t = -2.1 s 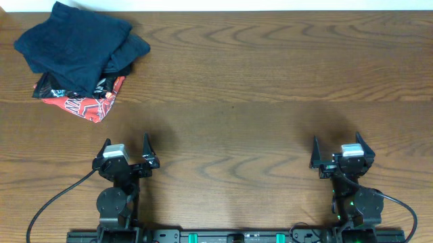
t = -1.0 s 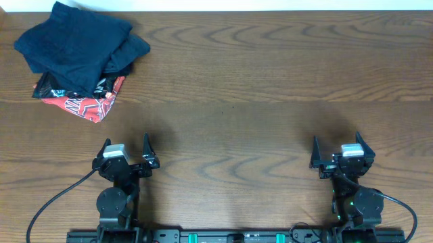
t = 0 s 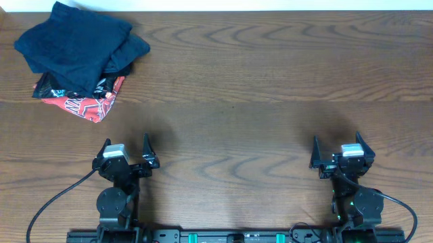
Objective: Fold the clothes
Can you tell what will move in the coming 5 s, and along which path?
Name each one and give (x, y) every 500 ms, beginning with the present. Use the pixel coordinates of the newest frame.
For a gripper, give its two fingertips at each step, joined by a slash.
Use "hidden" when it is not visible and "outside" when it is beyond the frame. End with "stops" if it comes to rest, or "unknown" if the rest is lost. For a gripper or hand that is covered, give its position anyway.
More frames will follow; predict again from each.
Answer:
navy blue shorts: (73, 46) (73, 46) (73, 46) (73, 46) (73, 46) (76, 44) (79, 42) (132, 70) (184, 99) stops
robot's left gripper: (110, 139)/(146, 135) (115, 140)/(150, 136) (110, 114)/(147, 108) (87, 96)/(125, 84) (27, 84)/(46, 58) (42, 61)/(51, 48) (68, 28)/(68, 28) (188, 72)/(190, 72) (192, 77)/(203, 77) (158, 108)/(173, 105) (152, 111)/(168, 108)
robot's right gripper: (315, 136)/(354, 133) (313, 137)/(350, 135) (314, 120)/(352, 117) (306, 117)/(341, 114) (307, 118)/(342, 114) (307, 120)/(342, 116) (307, 118)/(343, 115) (309, 117)/(345, 114) (308, 115)/(343, 112) (265, 126)/(287, 115) (239, 123)/(255, 125)

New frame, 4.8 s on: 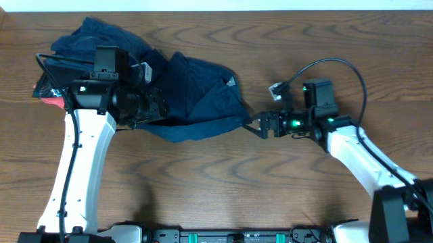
navy blue shorts: (187, 99) (187, 99) (203, 99) (237, 107) (267, 117) (271, 118) (273, 119) (273, 119) (270, 106) stops
robot's left gripper: (152, 111)/(168, 108) (151, 112)/(168, 109) (151, 113)/(168, 110) (151, 116)/(168, 113) (170, 106)/(191, 105) (207, 112)/(226, 119) (228, 113)/(247, 125) (234, 133)/(248, 142) (238, 90)/(238, 90) (179, 34)/(213, 38) (174, 124)/(202, 125)
robot's right gripper: (242, 123)/(259, 120) (238, 118)/(249, 123) (243, 114)/(243, 114) (318, 114)/(318, 114) (354, 143)/(354, 143) stops

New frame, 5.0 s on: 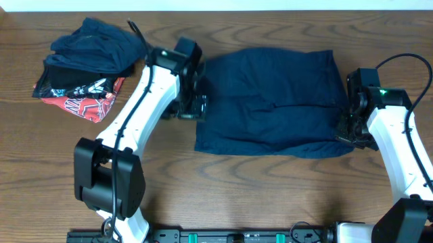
navy blue shorts: (272, 104) (272, 104) (272, 104) (268, 105) (262, 107) (252, 113) (248, 97) (252, 72) (268, 91) (276, 115) (270, 123)
robot's left gripper: (173, 120)/(201, 122) (191, 146)/(217, 141) (192, 155)/(214, 143) (207, 144)/(208, 144) (179, 145)/(179, 145) (159, 111)/(160, 111) (170, 52)/(171, 52) (181, 35)/(181, 34) (190, 104)/(190, 104) (198, 149)/(199, 149) (189, 146)/(190, 146)
robot's right gripper: (355, 142)/(355, 142) (355, 142)/(355, 142) (355, 142)/(355, 142) (355, 142)/(355, 142) (350, 145)/(350, 145) (365, 112)/(365, 112) (363, 55)/(363, 55) (347, 44)/(347, 44) (373, 106)/(373, 106) (382, 134)/(382, 134) (373, 158)/(373, 158)

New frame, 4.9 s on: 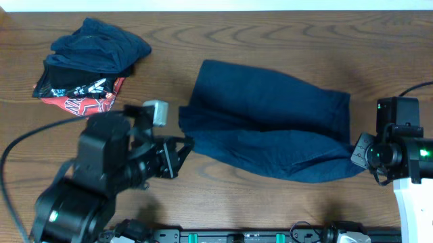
navy blue shorts: (269, 123) (271, 124) (272, 124) (272, 122) (269, 117) (268, 121) (266, 125) (259, 134) (254, 138) stops
robot's left gripper: (192, 142)/(193, 142) (181, 133)/(181, 133) (201, 90)/(202, 90) (193, 77)/(212, 74) (172, 98)/(195, 93) (180, 119)/(202, 115) (197, 142)/(198, 142) (178, 168)/(179, 168) (166, 173)/(176, 172) (196, 123)/(210, 124) (228, 150)/(241, 152)
robot's right gripper: (371, 157)/(371, 157) (384, 136)/(384, 136) (365, 112)/(365, 112) (354, 94)/(361, 99) (361, 98)/(371, 102) (340, 125)/(347, 128) (334, 135)/(340, 137) (338, 135)/(344, 137) (339, 137)/(347, 140) (348, 147)/(356, 153) (342, 149)/(350, 155)

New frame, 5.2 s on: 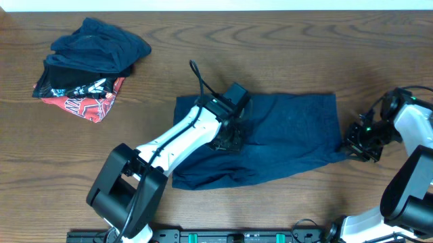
navy blue shorts: (254, 138) (253, 138) (250, 137) (252, 136) (263, 136) (268, 136) (268, 137) (268, 137) (269, 135) (242, 98) (242, 99)
robot's left gripper: (225, 146)/(238, 149) (214, 84)/(231, 88) (206, 90)/(225, 93) (203, 82)/(224, 86) (196, 124)/(218, 123) (192, 154)/(216, 147) (184, 148)/(207, 139) (183, 142)/(206, 135) (199, 129)/(200, 129) (168, 72)/(186, 65) (177, 90)/(203, 82)
robot's right gripper: (337, 151)/(344, 156) (324, 150)/(331, 155) (331, 154)/(335, 156) (340, 128)/(340, 128) (353, 119)/(353, 119) (356, 122)/(356, 122) (356, 124)/(356, 124) (356, 125)/(356, 125) (356, 125)/(356, 125) (347, 112)/(355, 116) (333, 116)/(345, 122)

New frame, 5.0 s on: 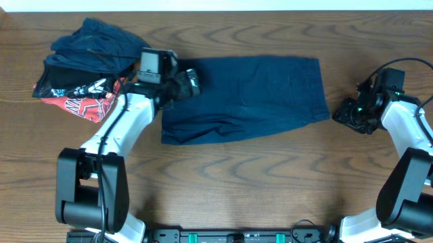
navy blue shorts: (242, 99) (242, 99) (242, 99) (242, 99) (240, 99) (238, 101) (238, 102) (238, 102) (246, 104) (263, 103) (281, 100)
robot's left gripper: (177, 90)/(203, 82) (207, 97)/(235, 93) (220, 107)/(247, 103) (221, 114)/(249, 111) (219, 117)/(247, 113) (216, 118)/(244, 114) (215, 119)/(243, 116) (214, 120)/(242, 117) (213, 120)/(241, 118) (211, 114)/(240, 113) (183, 121)/(212, 114)
robot's right gripper: (333, 116)/(345, 122) (319, 117)/(333, 125) (317, 112)/(331, 120) (318, 101)/(330, 109) (312, 92)/(323, 98) (301, 87)/(310, 90) (302, 89)/(302, 89) (305, 94)/(305, 94) (311, 97)/(311, 97) (329, 91)/(329, 91) (355, 71)/(355, 71)

